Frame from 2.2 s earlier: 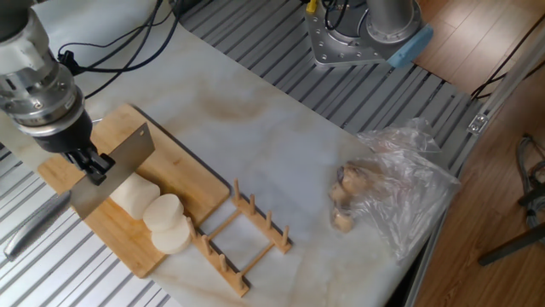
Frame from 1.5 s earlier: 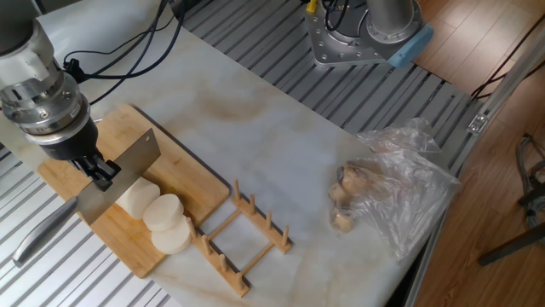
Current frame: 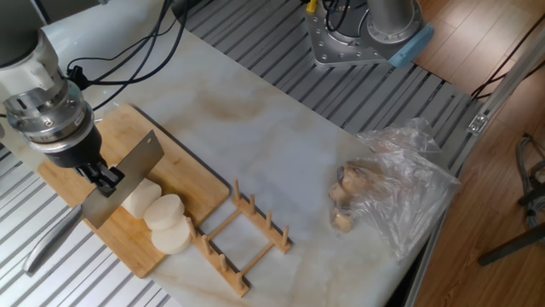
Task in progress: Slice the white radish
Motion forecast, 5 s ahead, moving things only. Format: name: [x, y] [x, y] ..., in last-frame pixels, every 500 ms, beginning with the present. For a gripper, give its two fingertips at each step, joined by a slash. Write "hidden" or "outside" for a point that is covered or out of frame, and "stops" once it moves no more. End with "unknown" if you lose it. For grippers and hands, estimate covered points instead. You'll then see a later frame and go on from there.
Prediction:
steel cleaver: [104, 195] [105, 195] [107, 195] [105, 190] [107, 185] [111, 182] [112, 182] [113, 184] [113, 185] stops
gripper: [109, 191]/[109, 191] [110, 192]/[110, 191] [113, 191]/[112, 190] [112, 185]/[111, 185] [115, 180]/[114, 180] [118, 176]/[118, 176] [119, 178]/[118, 177] [119, 179]/[119, 179] stops

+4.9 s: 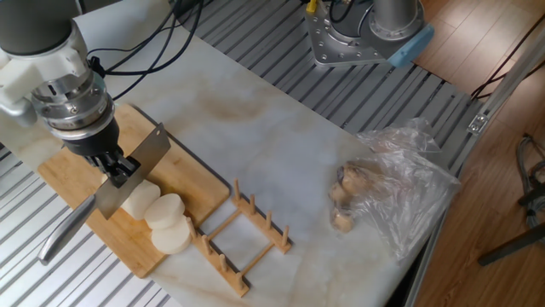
steel cleaver: [114, 188] [116, 189] [117, 190] [118, 192] [119, 193] [120, 194] [121, 195] [122, 196] [123, 198] stops
gripper: [120, 182]/[120, 182] [121, 183]/[120, 183] [123, 185]/[123, 184] [125, 187]/[124, 186] [126, 188]/[126, 188] [128, 190]/[127, 190] [129, 192]/[128, 192] [129, 193]/[129, 193] [130, 195]/[130, 194] [133, 196]/[133, 196] [136, 198]/[136, 198]

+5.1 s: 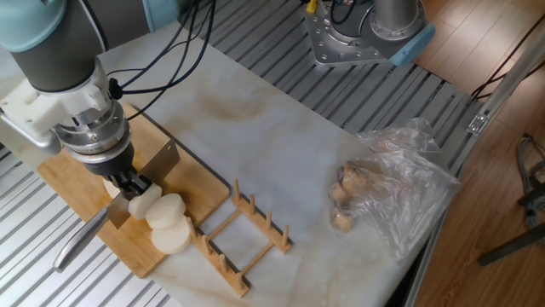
steel cleaver: [125, 201] [126, 201] [127, 201] [126, 201] [120, 203] [117, 205] [114, 207] stops
white radish: [124, 188] [124, 188] [126, 187] [126, 187] [120, 189] [117, 190] stops
round radish slice: [165, 211] [165, 211] [177, 211] [197, 210] stops
thick radish slice: [145, 201] [145, 201] [147, 201] [147, 201] [141, 203] [138, 205] [135, 207] stops
gripper: [137, 198]/[136, 198] [139, 201]/[138, 200] [138, 197]/[137, 196] [132, 195]/[132, 195] [125, 196]/[125, 196] [126, 198]/[118, 192] [126, 198]/[117, 191] [126, 191]/[118, 186] [123, 191]/[115, 186] [127, 190]/[119, 185] [130, 187]/[123, 184]

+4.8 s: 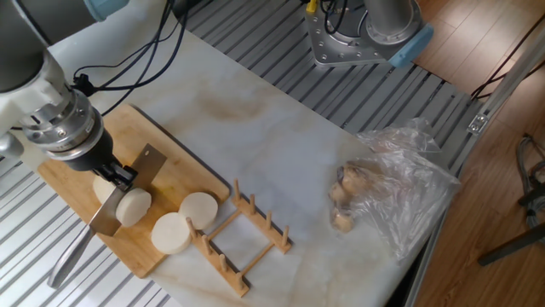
thick radish slice: [134, 207] [134, 207] [134, 207] [135, 206] [135, 206] [136, 205] [138, 204] [138, 204] [141, 208] [145, 213] [145, 213]
gripper: [129, 189]/[122, 185] [132, 186]/[124, 182] [132, 185]/[127, 182] [130, 183]/[129, 183] [135, 181]/[134, 181] [140, 183]/[140, 182] [147, 186]/[146, 185] [148, 186]/[148, 186] [149, 185]/[149, 185] [150, 185]/[149, 184] [142, 176]/[142, 175]

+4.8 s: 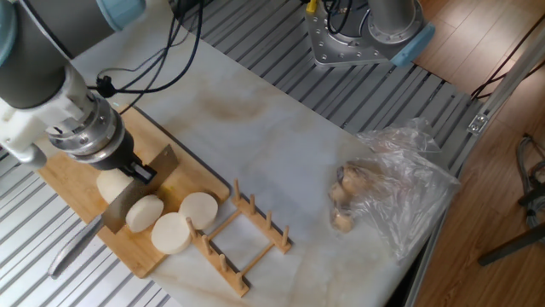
steel cleaver: [121, 206] [118, 207] [118, 208] [118, 210] [115, 210] [108, 207] [104, 206] [106, 206] [109, 206] [112, 205] [116, 202]
gripper: [146, 178]/[145, 178] [141, 176]/[140, 176] [144, 181]/[143, 181] [147, 185]/[146, 185] [142, 183]/[142, 183] [135, 180]/[134, 179] [129, 179]/[129, 178] [130, 181]/[129, 180] [133, 181]/[133, 181] [135, 181]/[134, 180] [140, 177]/[140, 177]

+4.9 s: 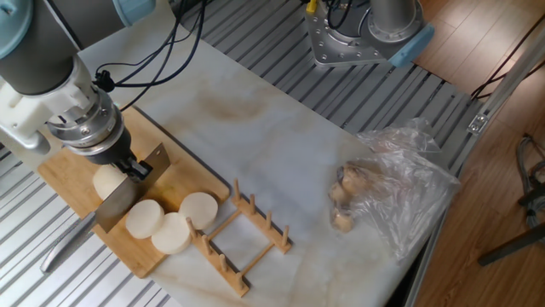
steel cleaver: [114, 203] [123, 197] [131, 192] [133, 190] stops
gripper: [139, 178]/[138, 178] [146, 173]/[145, 173] [152, 166]/[151, 166] [156, 165]/[152, 162] [156, 170]/[149, 166] [149, 175]/[143, 171] [142, 182]/[135, 178] [137, 188]/[131, 184] [138, 189]/[133, 186] [140, 190]/[136, 187] [138, 189]/[138, 189]

